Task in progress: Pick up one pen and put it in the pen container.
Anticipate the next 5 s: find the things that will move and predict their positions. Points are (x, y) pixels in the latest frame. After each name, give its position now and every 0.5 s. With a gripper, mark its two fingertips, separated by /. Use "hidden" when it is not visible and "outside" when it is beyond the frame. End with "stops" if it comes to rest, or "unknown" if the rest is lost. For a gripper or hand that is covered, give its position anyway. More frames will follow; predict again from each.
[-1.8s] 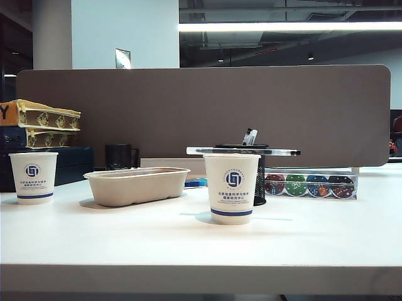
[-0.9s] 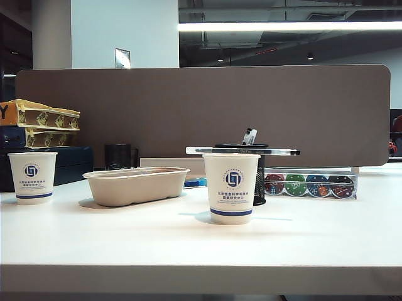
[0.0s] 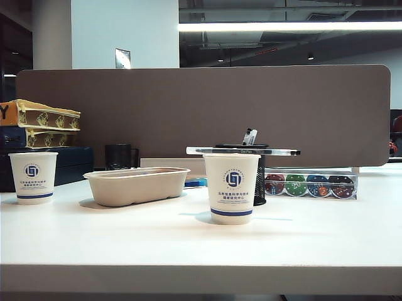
robot's left gripper: outside outside (81, 7)/(86, 4) (91, 52)/(96, 53) (100, 71)/(105, 74) (128, 102)/(131, 108) (140, 115)/(144, 124) (150, 142)/(151, 154) (163, 141)/(165, 153) (167, 145)/(170, 158) (165, 145)/(168, 158)
robot's right gripper: outside outside (331, 36)/(342, 37) (342, 87)/(353, 82) (345, 115)/(355, 108) (339, 133)/(348, 126) (329, 128)/(339, 121) (320, 146)/(333, 139) (318, 147)/(331, 139) (305, 165)/(320, 152) (266, 152)/(281, 141)

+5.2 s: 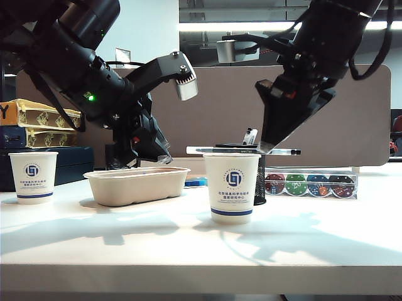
clear gel pen with black ink: (243, 151) (243, 151) (243, 151) (243, 151) (243, 151) (243, 151) (244, 151) (247, 151) (246, 146) (245, 135) (245, 107)
robot's left gripper: (164, 145)/(167, 158) (164, 145)/(167, 158) (164, 144)/(168, 157) (164, 142)/(168, 155) (165, 139)/(169, 152) (165, 139)/(169, 152) (164, 140)/(168, 152) (164, 140)/(168, 152) (165, 134)/(169, 146) (160, 124)/(166, 136) (162, 65)/(172, 73)
robot's right gripper: (267, 151)/(281, 141) (285, 162)/(296, 151) (282, 159)/(291, 144) (278, 164)/(287, 148) (275, 173)/(281, 162) (276, 170)/(281, 161) (274, 169)/(277, 164) (274, 169)/(275, 167) (274, 166)/(275, 164) (272, 157)/(273, 155) (268, 127)/(270, 126)

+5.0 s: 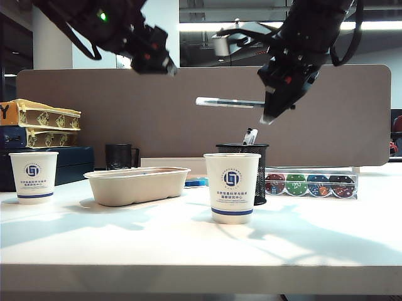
clear gel pen with black ink: (246, 104) (244, 63) (241, 23) (232, 0) hidden hidden hidden (200, 0) (168, 4) (148, 28) (163, 34)
robot's left gripper: (161, 61)/(171, 69) (170, 4)/outside outside outside outside outside outside outside outside outside (157, 8)/(159, 6)
robot's right gripper: (269, 124)/(270, 122) (263, 91)/(264, 90) (255, 48)/(257, 47) (238, 25)/(240, 25) (231, 12)/(234, 13) (212, 5)/(214, 6) (206, 4)/(208, 5) outside/(220, 8) (219, 12)/(242, 17) (244, 11)/(266, 14) (272, 29)/(293, 25)

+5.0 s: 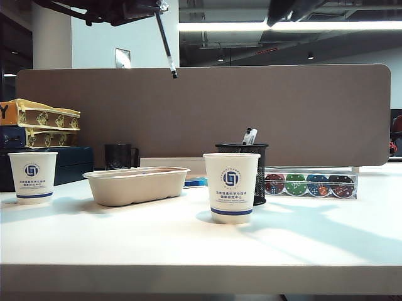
clear gel pen with black ink: (163, 34) (183, 54) (204, 74) (222, 81) (225, 103) (224, 121) (225, 140) (229, 159) (232, 165) stops
robot's left gripper: (157, 8)/(159, 6) (180, 30)/(181, 28) (204, 51)/(206, 50) (220, 55)/(221, 55) (225, 80)/(227, 79) (226, 93)/(228, 92) (228, 116)/(229, 115) (225, 123)/(233, 120) (225, 118)/(235, 116) (227, 93)/(237, 89) (218, 64)/(228, 60)
robot's right gripper: (271, 29)/(293, 25) (301, 15)/(324, 8) (309, 15)/(332, 9) (308, 26)/(331, 20) (308, 27)/(331, 21) (298, 46)/(320, 42) (297, 45)/(320, 40) (299, 46)/(322, 41) (300, 47)/(322, 42) (300, 48)/(323, 43) (304, 40)/(326, 36)

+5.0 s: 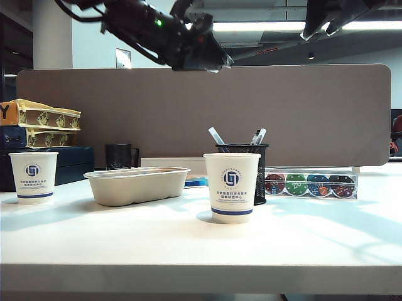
robot's left gripper: (217, 63)/(226, 59) (201, 41)/(210, 38) (178, 31)/(188, 27) (154, 11)/(164, 7) (126, 12)/(137, 7) outside outside (33, 15)/(46, 8) (18, 37)/(31, 31) (7, 54)/(21, 53) (9, 67)/(25, 66)
robot's right gripper: (305, 40)/(326, 36) (313, 13)/(335, 9) outside outside outside outside outside outside outside outside outside

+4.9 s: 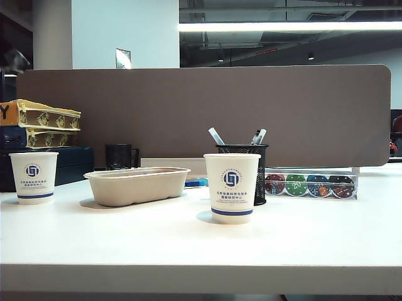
robot's left gripper: (6, 67)/(20, 67) (9, 83)/(22, 83) outside/(2, 93) outside/(1, 104) outside outside outside outside stops

